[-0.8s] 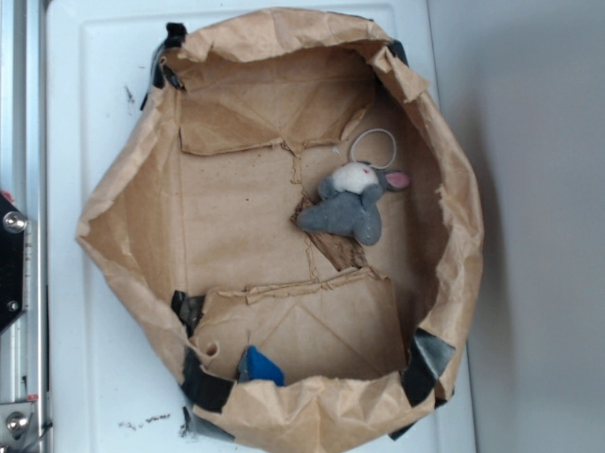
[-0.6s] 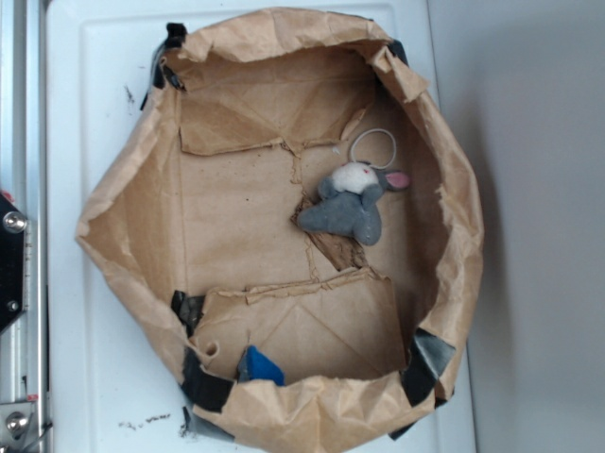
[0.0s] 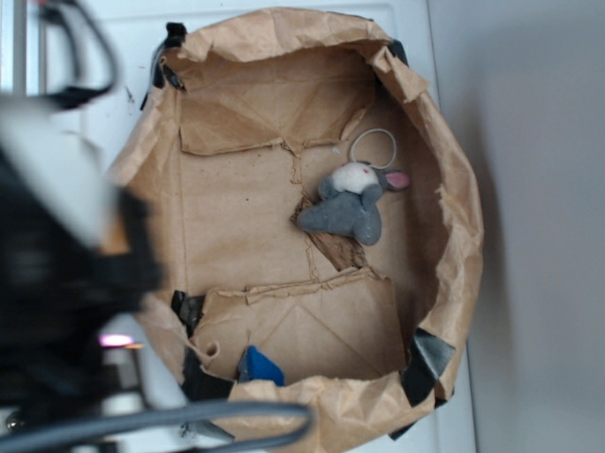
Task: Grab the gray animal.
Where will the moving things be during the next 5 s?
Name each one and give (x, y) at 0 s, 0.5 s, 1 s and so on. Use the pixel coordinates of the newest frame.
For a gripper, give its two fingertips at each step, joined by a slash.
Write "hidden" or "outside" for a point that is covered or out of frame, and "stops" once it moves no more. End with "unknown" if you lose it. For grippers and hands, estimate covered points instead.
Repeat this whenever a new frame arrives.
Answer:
gray plush rabbit: (349, 203) (349, 203) (349, 203) (349, 203) (349, 203) (349, 203) (349, 203) hidden hidden hidden (320, 172)
black robot gripper: (106, 377)/(45, 255) (292, 329)/(233, 218) (311, 304)/(252, 198) (321, 285)/(264, 185) (325, 268)/(273, 176) (340, 253)/(293, 168) (362, 238)/(320, 161) (371, 243)/(333, 179) (367, 229)/(344, 191) (355, 218)/(336, 189) (327, 190)/(304, 159)

